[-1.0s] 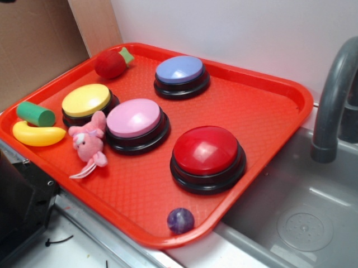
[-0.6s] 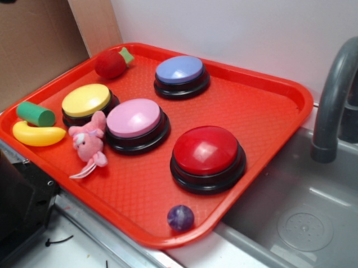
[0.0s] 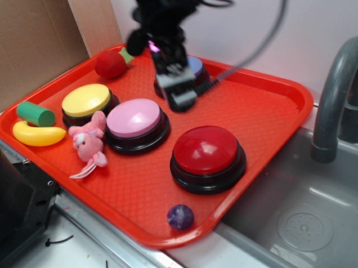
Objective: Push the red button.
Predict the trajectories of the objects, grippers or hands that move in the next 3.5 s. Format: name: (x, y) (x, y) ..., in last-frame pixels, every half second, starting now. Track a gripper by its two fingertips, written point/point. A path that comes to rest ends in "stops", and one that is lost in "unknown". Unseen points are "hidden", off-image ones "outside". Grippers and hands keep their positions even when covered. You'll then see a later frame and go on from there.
black robot gripper: (182, 109)/(172, 97) (215, 167)/(209, 153) (222, 165)/(214, 152) (229, 163)/(219, 151) (215, 168)/(208, 155) (203, 143)/(195, 129) (174, 103)/(159, 86) (144, 62)/(115, 41)

